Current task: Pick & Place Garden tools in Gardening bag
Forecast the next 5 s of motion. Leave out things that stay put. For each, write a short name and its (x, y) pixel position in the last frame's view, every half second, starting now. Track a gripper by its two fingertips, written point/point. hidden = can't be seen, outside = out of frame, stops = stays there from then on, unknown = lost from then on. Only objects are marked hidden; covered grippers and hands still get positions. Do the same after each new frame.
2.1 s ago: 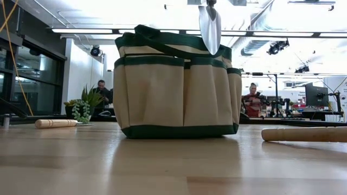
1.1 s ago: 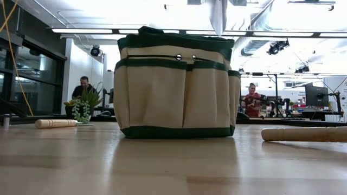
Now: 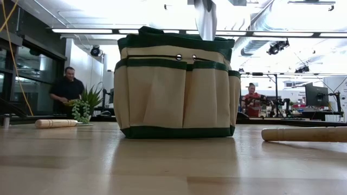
metal trowel with wooden handle: (205, 5) (205, 8) (204, 19) (204, 31) (207, 39) (209, 41) (209, 42) (209, 42) (210, 42) (210, 42) (214, 48)

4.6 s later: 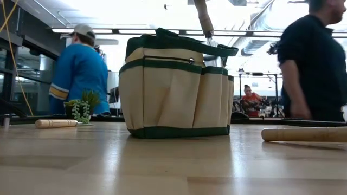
metal trowel with wooden handle: (210, 42) (215, 50) (220, 58) (221, 61) (220, 61) (220, 61) (220, 62) (217, 73) (215, 77) (213, 75) (212, 75)
robot's right gripper: outside outside outside outside outside outside outside (217, 22)/(217, 22) (210, 23)/(210, 23) outside (265, 1)/(265, 1)

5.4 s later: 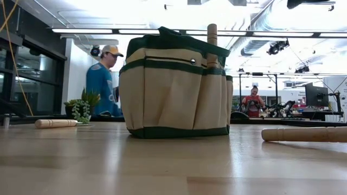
robot's right gripper: (290, 10)/(290, 10) (304, 9)/(304, 9) (311, 7)/(311, 7) (312, 7)/(312, 7) (311, 7)/(311, 7) (311, 7)/(311, 7) stops

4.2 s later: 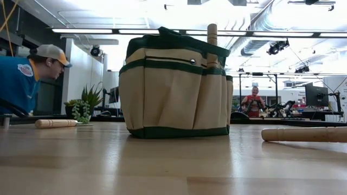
robot's left gripper: outside outside outside outside (45, 11)/(43, 10) outside outside outside outside outside outside
robot's right gripper: (309, 5)/(309, 5) (309, 5)/(309, 5) (309, 5)/(309, 5) (306, 1)/(306, 1) outside outside outside outside outside outside outside

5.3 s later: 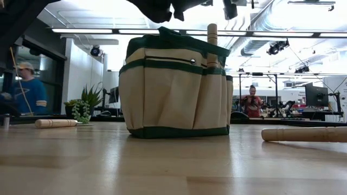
robot's left gripper: outside outside outside outside outside outside outside outside outside outside (169, 1)/outside

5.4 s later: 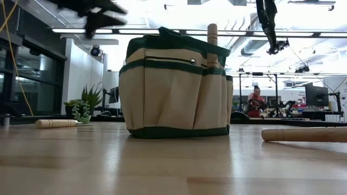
robot's left gripper: (127, 21)/(128, 12) (93, 28)/(92, 18) (91, 41)/(89, 32) (92, 60)/(91, 52) (92, 63)/(90, 55) stops
robot's right gripper: outside (250, 5)/(249, 7) (243, 15)/(242, 17) (245, 12)/(243, 14) (242, 22)/(239, 24) (232, 14)/(230, 15) (223, 13)/(221, 15) (221, 22)/(218, 24) (217, 16)/(215, 17) (216, 12)/(213, 14) (215, 22)/(213, 24)

